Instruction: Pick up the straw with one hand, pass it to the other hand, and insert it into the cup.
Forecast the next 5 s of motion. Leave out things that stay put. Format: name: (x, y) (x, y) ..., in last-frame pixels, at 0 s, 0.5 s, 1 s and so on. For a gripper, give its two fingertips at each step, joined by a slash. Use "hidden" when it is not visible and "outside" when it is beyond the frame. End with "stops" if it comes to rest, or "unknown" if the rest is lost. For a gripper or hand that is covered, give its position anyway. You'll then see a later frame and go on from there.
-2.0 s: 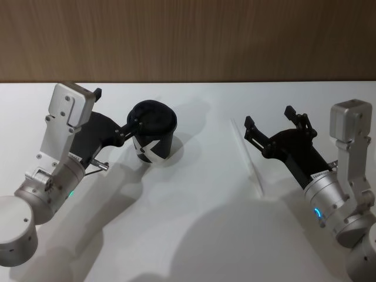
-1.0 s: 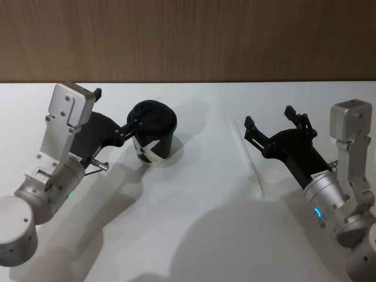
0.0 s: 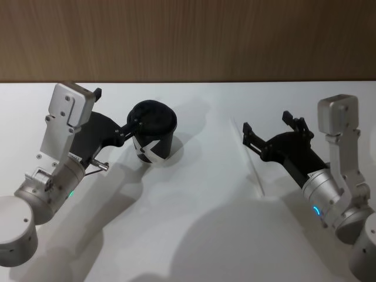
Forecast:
white plastic straw: (247, 157) (247, 157) (247, 157) (247, 157) (247, 157) (248, 157) (248, 156) (249, 150) (245, 122) (238, 79) (220, 52)
robot's right gripper: (247, 126)/(285, 114) (243, 143)/(279, 130) (243, 157)/(278, 144) (246, 162)/(281, 150) (245, 165)/(277, 153) (250, 165)/(267, 159) (255, 166)/(258, 165) (255, 161)/(256, 160) (257, 131)/(258, 131) (252, 96)/(253, 95) (238, 74)/(239, 73)

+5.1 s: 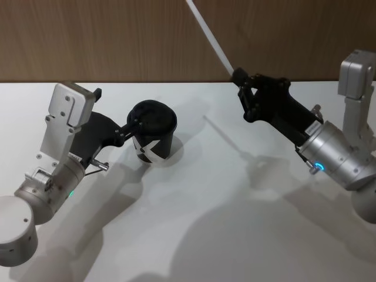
white plastic straw: (216, 47) (199, 39) (185, 51) (173, 51) (169, 50) stops
robot's left gripper: (100, 90)/(139, 111) (100, 90)/(139, 111) (100, 90)/(139, 111) (100, 89)/(139, 110) (102, 81)/(141, 100) (102, 69)/(138, 85) (107, 57)/(135, 69) (116, 48)/(136, 56) (128, 38)/(144, 43) (141, 28)/(155, 31) (153, 26)/(166, 27)
robot's right gripper: (235, 72)/(236, 71) (214, 60)/(215, 59) (196, 63)/(197, 62) (186, 66)/(187, 65) (183, 66)/(184, 65) stops

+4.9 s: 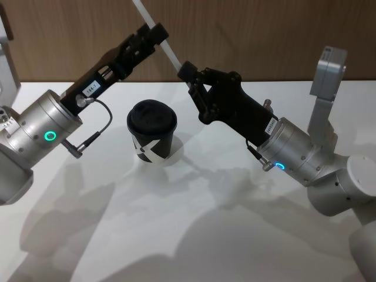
white plastic straw: (168, 50) (168, 50) (168, 50) (166, 49) (162, 48) (159, 47) (147, 48) (136, 49) (133, 56) (134, 58) (137, 60)
robot's left gripper: (151, 26)/(164, 28) (157, 23)/(170, 25) (163, 20)/(171, 21) (162, 22)/(164, 22) (160, 24)/(160, 24) (157, 23)/(158, 24) (146, 25)/(146, 25) (137, 32)/(137, 32) (135, 40)/(136, 41) (137, 45)/(138, 46) (141, 48)/(142, 49)
robot's right gripper: (182, 67)/(183, 66) (182, 67)/(183, 66) (182, 67)/(183, 66) (182, 67)/(183, 66) (180, 67)/(183, 64) (172, 71)/(186, 56) (166, 79)/(193, 50) stops

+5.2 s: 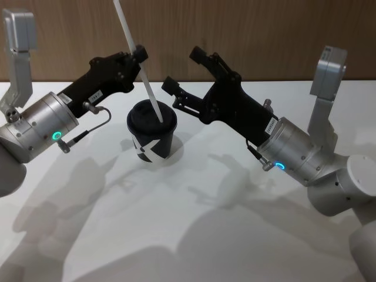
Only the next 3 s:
white plastic straw: (139, 61) (146, 67) (152, 81) (159, 95) (163, 103) stops
robot's left gripper: (143, 49)/(144, 49) (149, 54)/(151, 54) (157, 61)/(159, 63) (156, 64)/(170, 73) (143, 67)/(171, 84) (133, 74)/(164, 92) (129, 77)/(161, 97)
robot's right gripper: (166, 80)/(193, 50) (166, 80)/(193, 50) (166, 80)/(193, 50) (166, 80)/(193, 50) (166, 80)/(194, 51) (177, 86)/(206, 58) (191, 104)/(219, 76)

